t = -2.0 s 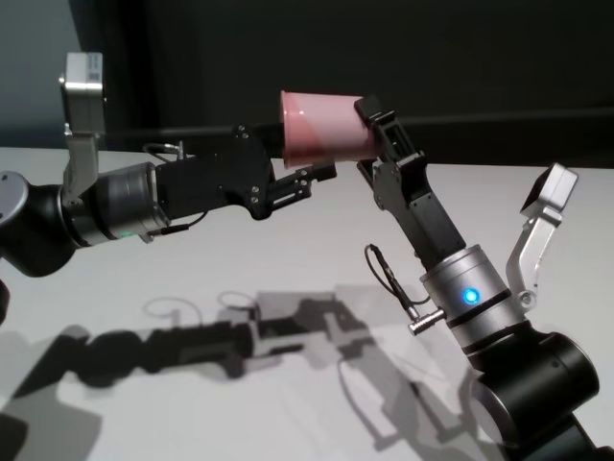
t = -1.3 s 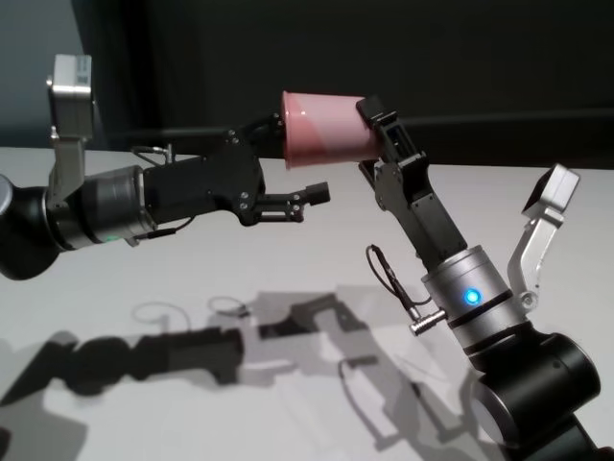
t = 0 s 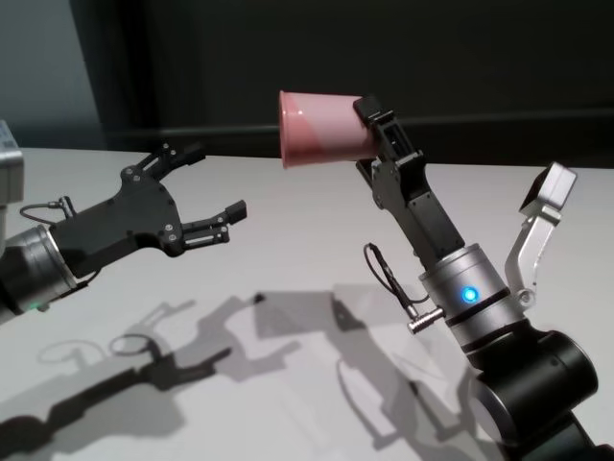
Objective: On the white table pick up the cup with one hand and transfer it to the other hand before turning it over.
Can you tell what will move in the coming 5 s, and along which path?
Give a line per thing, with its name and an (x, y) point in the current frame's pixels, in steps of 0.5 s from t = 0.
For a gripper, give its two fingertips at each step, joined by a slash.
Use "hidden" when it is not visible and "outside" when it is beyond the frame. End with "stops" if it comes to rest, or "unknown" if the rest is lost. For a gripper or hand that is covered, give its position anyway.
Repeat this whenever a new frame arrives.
pink plastic cup: (326, 128) (328, 129) (329, 130) (331, 130) (335, 132) (340, 133) (389, 137) (424, 142) (406, 160) (370, 194) (344, 233)
robot's left gripper: (207, 148)/(246, 201) (179, 176)/(224, 221) (161, 212)/(210, 252) (155, 229)/(204, 266) stops
robot's right gripper: (364, 102)/(354, 132) (364, 102)/(354, 132) (364, 102)/(354, 132) (364, 102)/(354, 132) (364, 102)/(354, 132) (375, 106)/(366, 135) (418, 113)/(416, 141) (444, 116)/(459, 136) (411, 128)/(443, 136) (362, 169)/(401, 166) (331, 211)/(370, 201)

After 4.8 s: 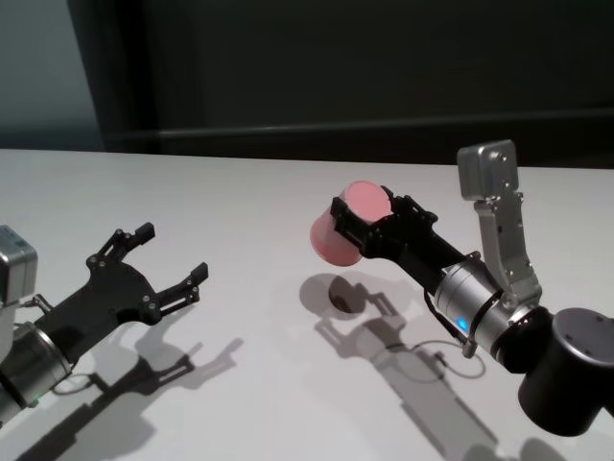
pink plastic cup: (350, 223) (336, 249) (331, 276) (326, 288) (323, 293) stops
robot's right gripper: (341, 196)/(380, 189) (321, 230)/(360, 217) (311, 254)/(349, 240) (305, 269)/(342, 254) (302, 275)/(339, 259) (300, 277)/(340, 260) (297, 279)/(344, 258) (295, 262)/(346, 241) (319, 209)/(373, 194) (383, 189)/(438, 181) (411, 214)/(465, 210)

